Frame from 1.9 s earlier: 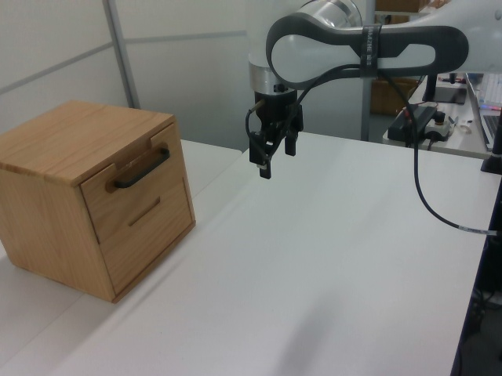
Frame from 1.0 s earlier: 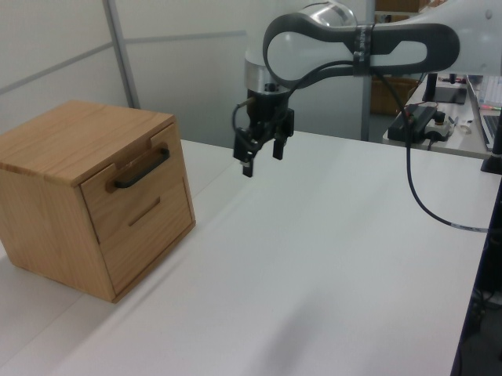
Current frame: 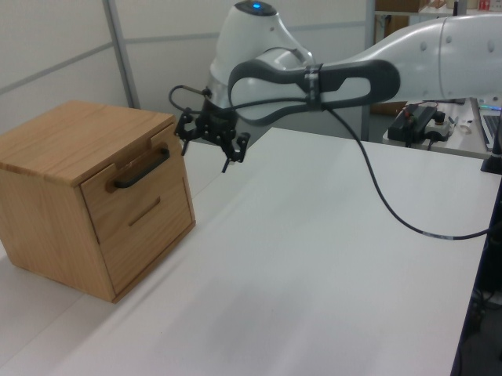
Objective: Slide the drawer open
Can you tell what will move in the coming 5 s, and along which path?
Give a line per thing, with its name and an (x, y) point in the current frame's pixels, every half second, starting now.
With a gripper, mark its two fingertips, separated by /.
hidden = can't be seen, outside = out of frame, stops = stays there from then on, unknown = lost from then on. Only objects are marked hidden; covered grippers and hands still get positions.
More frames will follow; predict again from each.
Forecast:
wooden drawer with black handle: (96, 171) (96, 171) (96, 171) (96, 171) (104, 172) (117, 175) (136, 179) (152, 182) (165, 185) (172, 187) (180, 191)
gripper: (225, 169)/(187, 153) (191, 174)/(157, 154) (178, 182)/(146, 164) (164, 186)/(145, 176) (157, 179)/(154, 178) (174, 183)/(171, 181) (196, 187)/(193, 186) (214, 189)/(210, 188) (228, 192)/(224, 190) (237, 194)/(233, 192) (252, 201)/(240, 199)

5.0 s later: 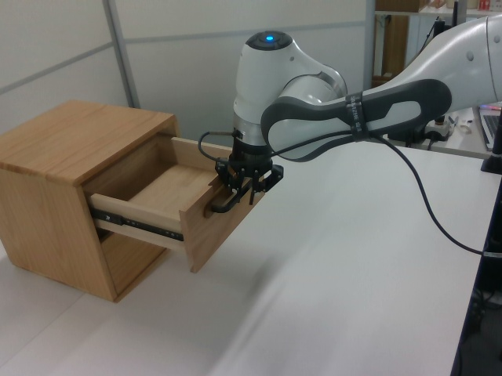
wooden drawer with black handle: (180, 191) (176, 190) (177, 189) (174, 189) (171, 190) stops
gripper: (250, 201)/(240, 199) (271, 201)/(238, 198) (277, 198)/(238, 196) (278, 197)/(239, 196) (272, 202)/(233, 198) (256, 181)/(217, 171) (254, 179)/(213, 174) (270, 172)/(234, 183) (284, 177)/(260, 197) (286, 172)/(266, 195) (286, 170)/(267, 192)

